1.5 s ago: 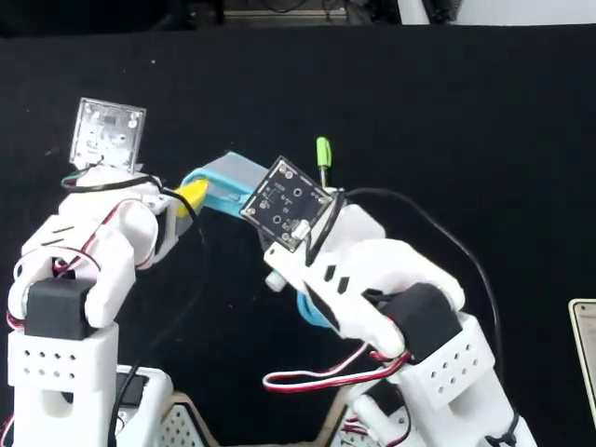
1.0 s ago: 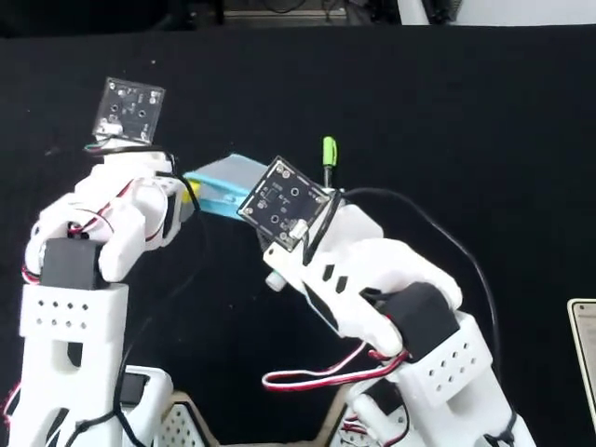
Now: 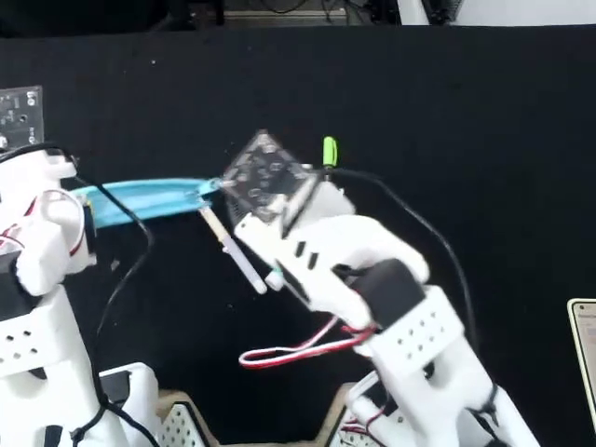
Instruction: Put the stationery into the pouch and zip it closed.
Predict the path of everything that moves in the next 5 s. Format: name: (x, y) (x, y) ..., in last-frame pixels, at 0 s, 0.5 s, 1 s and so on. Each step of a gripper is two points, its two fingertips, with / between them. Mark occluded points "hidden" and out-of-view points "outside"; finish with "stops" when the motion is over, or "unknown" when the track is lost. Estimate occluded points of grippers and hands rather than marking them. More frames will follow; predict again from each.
blue mesh zipper pouch: (140, 199) (152, 206) (164, 212) (173, 217) (169, 218) (165, 219) (164, 219) (155, 219) (133, 219) (110, 220) (97, 220)
left gripper: (88, 203)/(90, 212) (98, 210)/(100, 219) (108, 216)/(110, 226) (114, 222)/(116, 231) (109, 222)/(111, 231) (104, 222)/(106, 231) (102, 222)/(104, 231) (94, 222)/(96, 232) (73, 226)/(76, 236) (52, 230)/(55, 240) (39, 233)/(43, 242)
right gripper: (228, 189)/(234, 183) (245, 195)/(251, 190) (263, 202)/(268, 196) (277, 207)/(282, 201) (277, 208)/(283, 203) (278, 212)/(283, 206) (278, 218)/(288, 208) (275, 219)/(295, 202) (269, 231)/(290, 214) (262, 243)/(285, 226) (239, 253)/(264, 237)

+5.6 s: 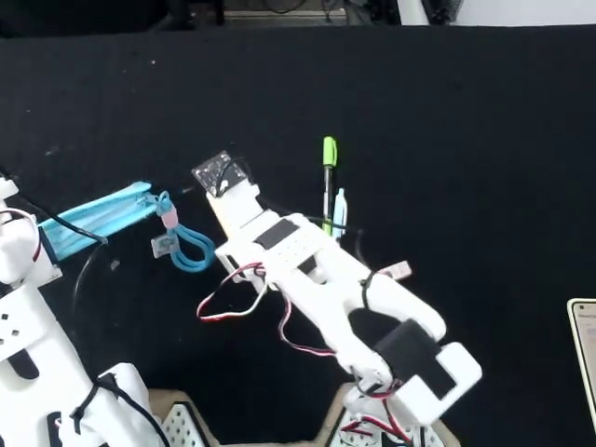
blue mesh zipper pouch: (97, 220) (97, 220) (104, 217) (140, 208) (177, 213) (204, 208) stops
white pastel pen: (237, 243) (243, 240) (295, 221) (405, 209) (432, 232) (448, 245) (445, 260) hidden hidden hidden hidden
left gripper: (39, 233)/(43, 242) (39, 233)/(43, 242) (47, 231)/(50, 240) (83, 221)/(86, 230) (119, 217)/(120, 226) (147, 218)/(148, 227) (149, 220)/(150, 229) stops
right gripper: (231, 251)/(255, 237) (241, 247)/(253, 240) (294, 231)/(305, 225) (400, 218)/(413, 217) (426, 238)/(440, 238) (441, 250)/(455, 250) (440, 244)/(460, 248) (446, 225)/(470, 231) (447, 228)/(472, 232) (443, 229)/(463, 232) (443, 223)/(459, 223)

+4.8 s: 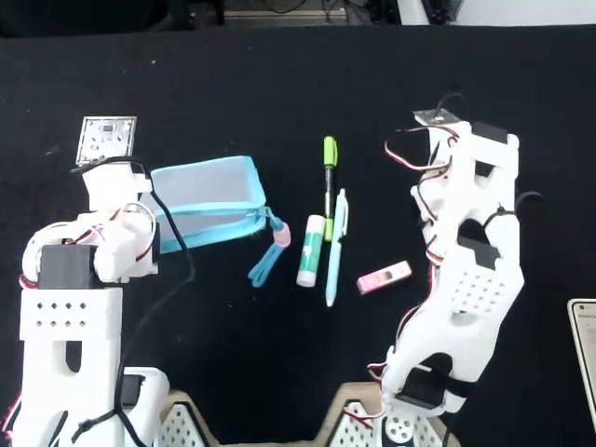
white pastel pen: hidden hidden hidden (440, 265) hidden (369, 220) (291, 207) (213, 194) (202, 193) (209, 195) (199, 212)
right gripper: (440, 230)/(456, 232) (447, 212)/(463, 210) (437, 229)/(452, 227) (431, 233)/(445, 232) (440, 227)/(453, 225) (359, 183)/(375, 176) (274, 177)/(289, 166) (189, 171)/(203, 156) (183, 170)/(197, 155) (197, 170)/(211, 156) (191, 203)/(206, 187)

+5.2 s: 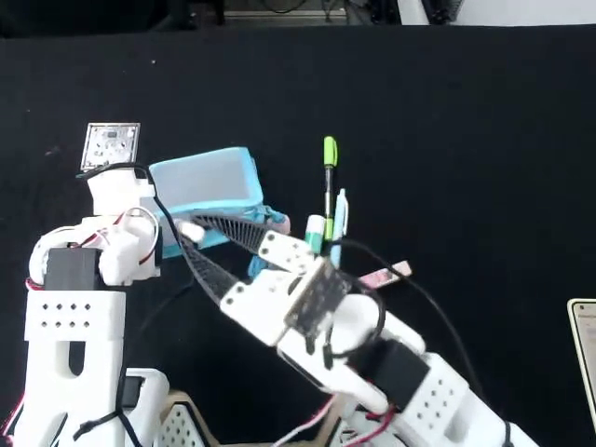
white pastel pen: (186, 228) (187, 238) (173, 213) (171, 214) stops
pink eraser: (384, 277) (384, 277) (384, 277) (384, 277) (384, 277) (384, 277) (383, 275) (374, 264) (374, 252) (376, 240) (369, 232)
right gripper: (178, 236)/(192, 217) (191, 254)/(202, 237) (194, 253)/(210, 224) (270, 256)/(293, 238) (346, 259)/(377, 251) (373, 271)/(404, 268) (371, 271)/(397, 270) (366, 255)/(389, 257) (365, 243)/(388, 243) (366, 233)/(388, 231) (376, 219)/(402, 214)

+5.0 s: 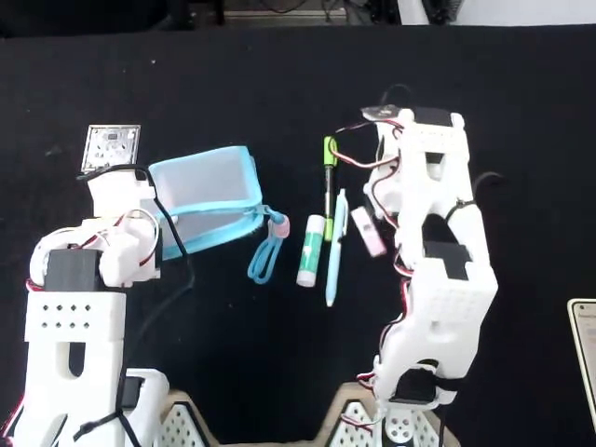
blue mesh zipper pouch: (205, 200) (205, 200) (205, 200) (205, 200) (205, 200) (205, 200) (205, 199) (204, 197) (204, 196) (212, 207) (220, 218)
white pastel pen: (168, 214) (168, 214) (168, 214) (168, 214) (168, 214) (168, 214) (168, 213) (169, 212) (170, 210) (182, 214) (195, 218)
pink eraser: (369, 232) (371, 232) (371, 230) (376, 228) (363, 218) (241, 204) (232, 202) (223, 200) (213, 198) (223, 199) (234, 200)
left gripper: (153, 227)/(154, 237) (153, 227)/(154, 237) (153, 227)/(154, 237) (153, 227)/(154, 237) (153, 227)/(154, 237) (153, 227)/(154, 237) (153, 225)/(154, 235) (153, 223)/(154, 233) (154, 222)/(155, 231) (160, 224)/(160, 233) (166, 226)/(166, 235)
right gripper: (376, 219)/(402, 214) (357, 222)/(383, 215) (359, 223)/(381, 220) (364, 221)/(385, 215) (349, 207)/(370, 200) (226, 209)/(246, 188) (216, 203)/(235, 183) (206, 197)/(225, 178) (196, 191)/(214, 173) (205, 193)/(223, 174) (215, 194)/(233, 176)

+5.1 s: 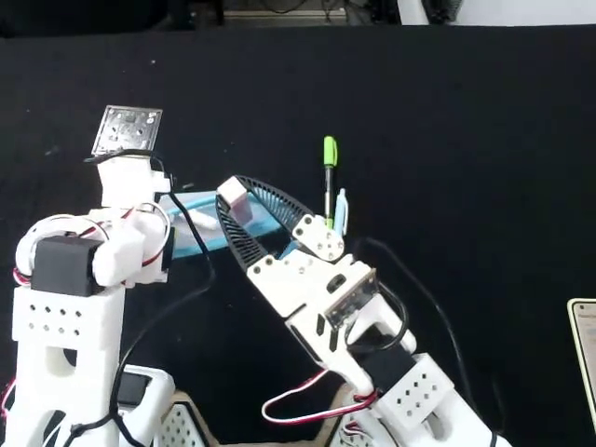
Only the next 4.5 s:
blue mesh zipper pouch: (222, 220) (225, 224) (228, 228) (221, 228) (209, 229) (202, 229) stops
white pastel pen: (197, 219) (206, 226) (214, 234) (208, 234) (197, 234) (191, 235) stops
pink eraser: (236, 200) (234, 211) (233, 222) (227, 222) (217, 222) (210, 222) stops
green and white glue stick: (311, 250) (311, 250) (311, 250) (311, 250) (311, 250) (311, 250) (311, 251) (311, 253) (339, 250) (394, 243)
left gripper: (167, 226)/(167, 236) (168, 227)/(168, 237) (169, 228)/(169, 237) (161, 227)/(161, 236) (148, 225)/(148, 234) (140, 223)/(141, 233) stops
right gripper: (217, 195)/(235, 176) (217, 208)/(237, 184) (217, 222)/(239, 192) (245, 225)/(269, 206) (293, 231)/(321, 224) (315, 238)/(345, 238) (304, 242)/(331, 242) (302, 237)/(326, 238) (329, 235)/(349, 234) (380, 230)/(399, 224)

